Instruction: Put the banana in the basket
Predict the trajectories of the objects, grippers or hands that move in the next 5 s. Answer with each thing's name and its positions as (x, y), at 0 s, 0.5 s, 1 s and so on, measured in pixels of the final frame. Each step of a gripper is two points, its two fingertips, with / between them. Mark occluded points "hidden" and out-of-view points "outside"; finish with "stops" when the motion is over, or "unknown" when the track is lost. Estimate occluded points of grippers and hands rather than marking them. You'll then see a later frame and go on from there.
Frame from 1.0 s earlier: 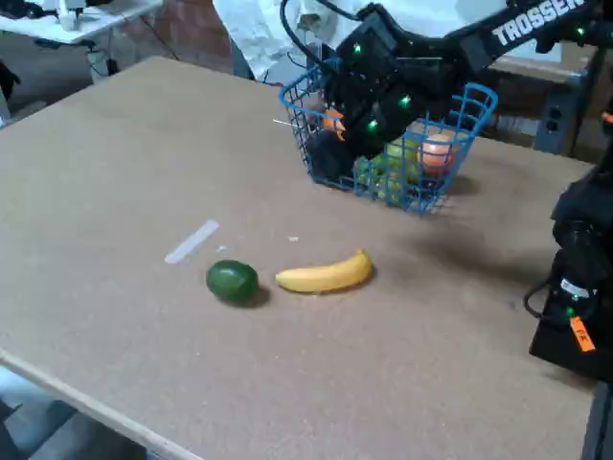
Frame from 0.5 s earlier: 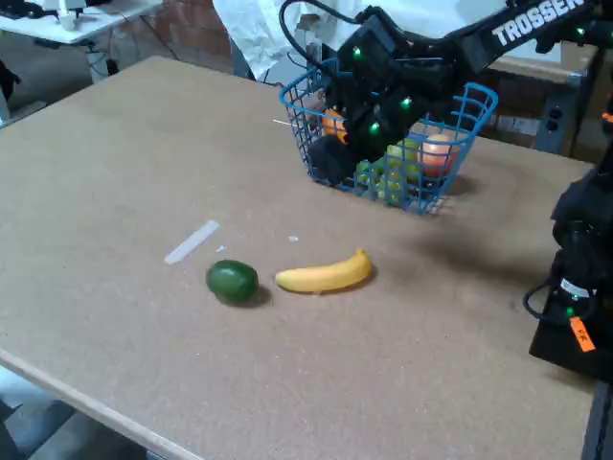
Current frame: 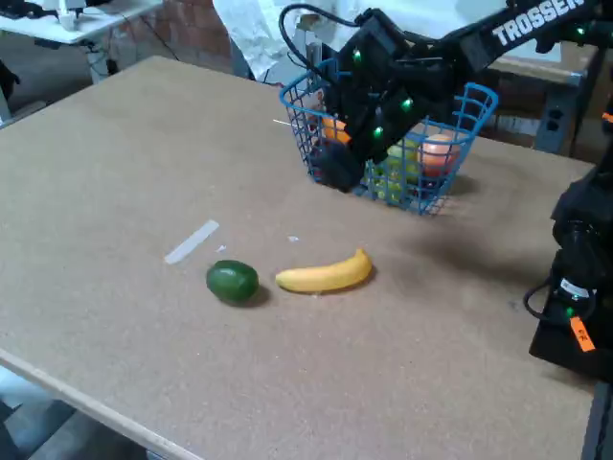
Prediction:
gripper: (325, 178)/(333, 170) (336, 207)/(338, 197) (348, 226)/(346, 207) (347, 263)/(340, 233) (333, 286)/(325, 257) (325, 285)/(317, 253) (329, 298)/(321, 268) (331, 298)/(321, 267) (327, 300)/(323, 279) (325, 301)/(321, 280) (321, 301)/(318, 280)

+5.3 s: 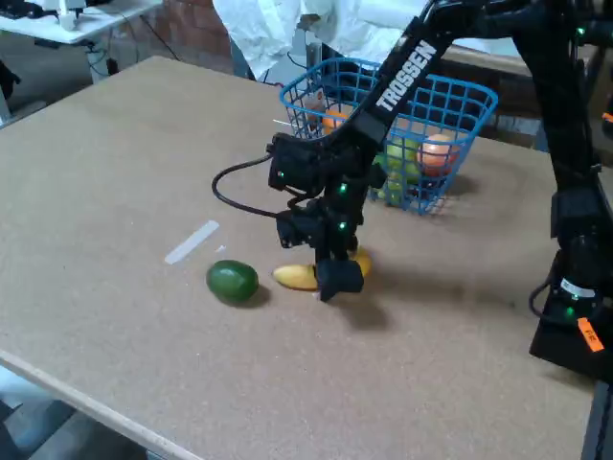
yellow banana: (325, 274) (325, 275) (325, 276) (318, 256) (297, 168) (312, 69) (367, 40) (400, 42) (402, 72) (393, 96) (391, 127)
gripper: (321, 300)/(317, 280) (318, 298)/(315, 283) (315, 291)/(315, 290) (309, 276)/(308, 275) (281, 186)/(281, 184) (295, 69)/(296, 67) (351, 14)/(353, 14) (387, 9)/(389, 10) (392, 47)/(394, 47) (374, 82)/(376, 82) (377, 95)/(388, 96)

